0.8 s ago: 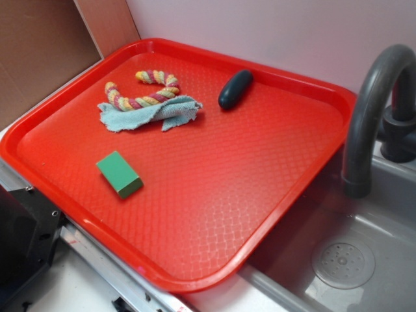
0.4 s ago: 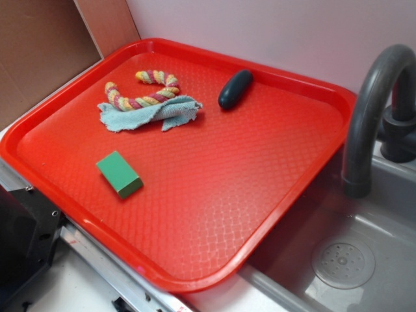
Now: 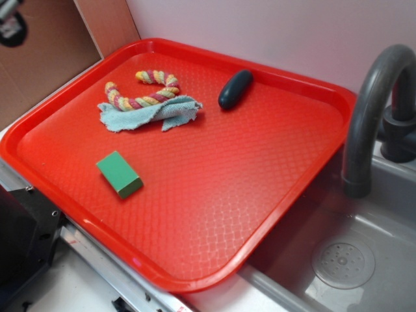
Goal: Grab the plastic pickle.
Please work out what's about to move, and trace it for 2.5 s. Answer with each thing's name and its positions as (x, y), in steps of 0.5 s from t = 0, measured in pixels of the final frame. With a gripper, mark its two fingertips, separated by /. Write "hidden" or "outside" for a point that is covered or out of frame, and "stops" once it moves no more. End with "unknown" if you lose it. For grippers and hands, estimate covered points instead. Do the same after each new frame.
black robot gripper: (0, 36)/(10, 43) (75, 49)/(99, 58) (151, 62)/(187, 73) (204, 75)/(242, 89) (218, 84)/(252, 97) (224, 86)/(252, 98)

